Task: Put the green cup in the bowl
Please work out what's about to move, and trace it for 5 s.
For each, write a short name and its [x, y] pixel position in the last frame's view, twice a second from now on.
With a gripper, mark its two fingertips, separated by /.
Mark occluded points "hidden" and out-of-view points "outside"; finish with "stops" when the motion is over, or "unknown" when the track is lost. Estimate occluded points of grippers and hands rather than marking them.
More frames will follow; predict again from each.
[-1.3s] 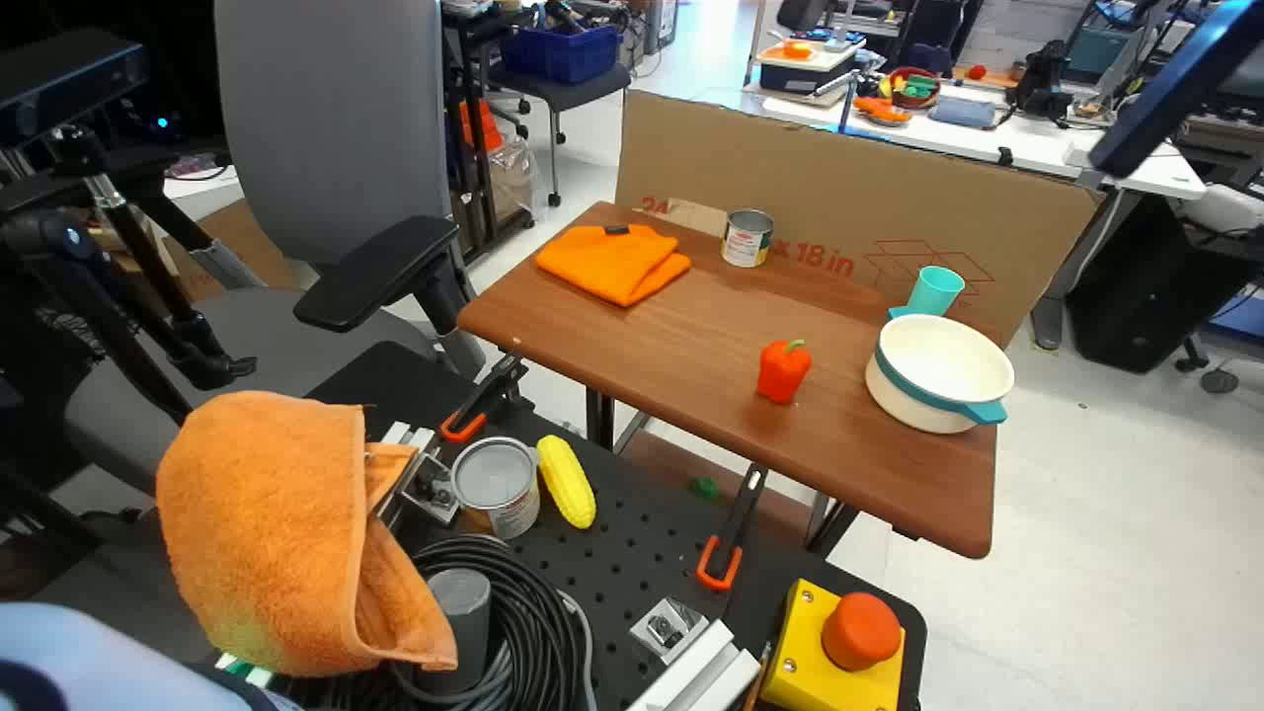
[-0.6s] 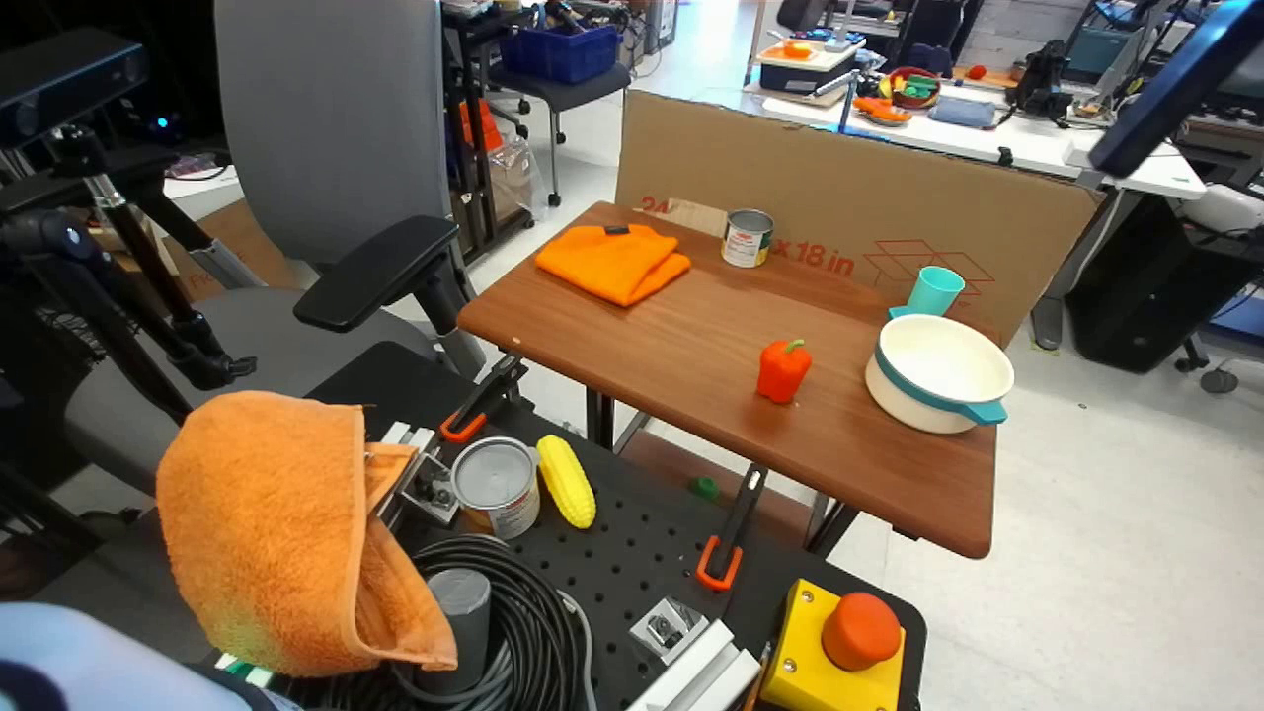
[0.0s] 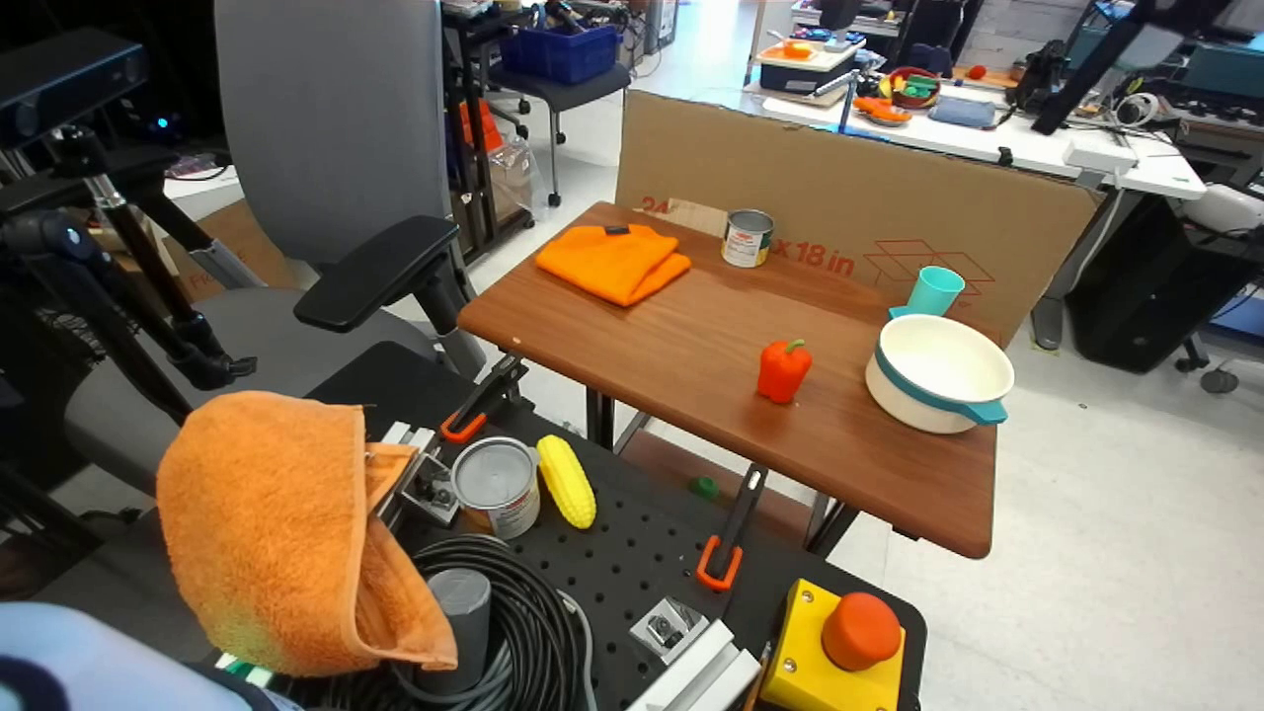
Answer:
green plastic cup: [930, 300] [930, 300] [930, 300] [930, 300] [930, 300] [930, 300] [932, 299] [946, 284] [980, 247] [990, 237] [974, 270]
gripper: [1048, 128]/[849, 35] [1070, 82]/[929, 21] [1144, 80]/[1014, 40] [1087, 155]/[981, 124] [1033, 235]/[943, 209] [992, 283]/[911, 260] [962, 310]/[896, 290] [960, 298]/[926, 289] [997, 260]/[962, 254] [1033, 226]/[991, 220] [999, 306]/[956, 299]

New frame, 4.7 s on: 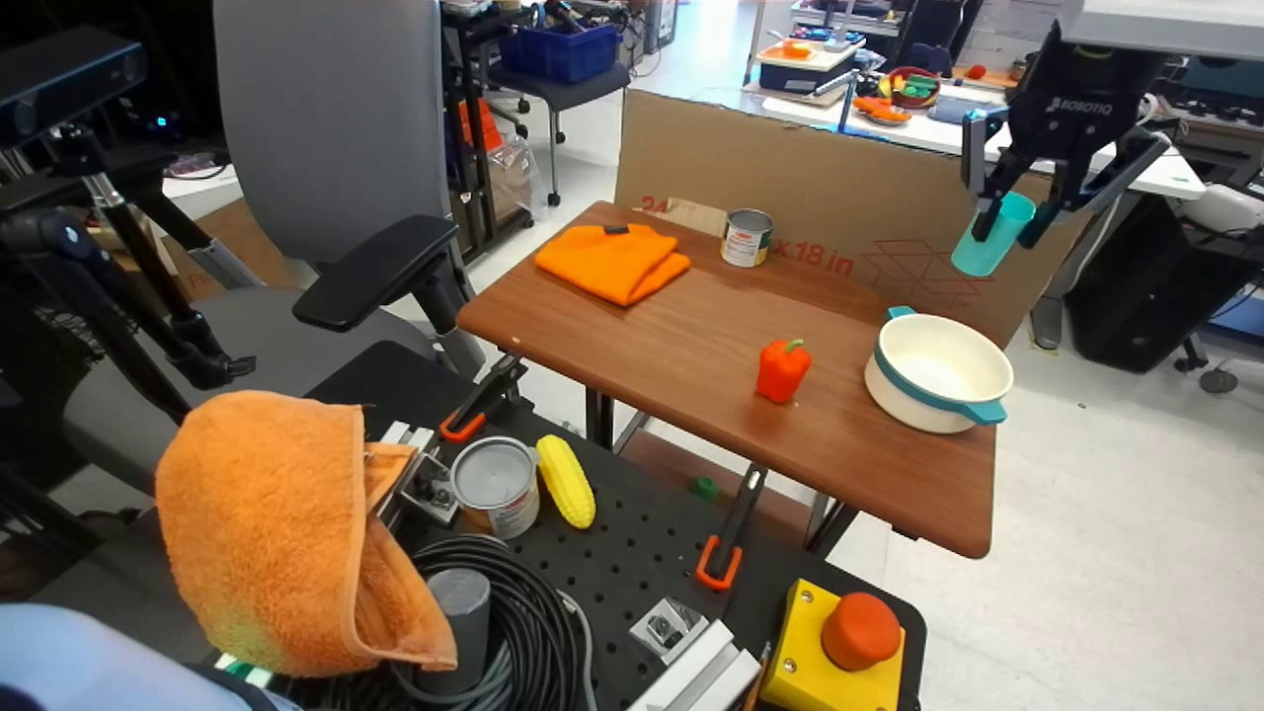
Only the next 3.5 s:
green plastic cup: [993, 233] [964, 289] [944, 335] [957, 348] [955, 357] [952, 367] stops
gripper: [1024, 248]/[982, 241] [987, 319]/[944, 311] [963, 354]/[922, 346] [986, 365]/[945, 355] [972, 381]/[933, 372] [997, 370]/[925, 354] [1075, 294]/[948, 266] unknown

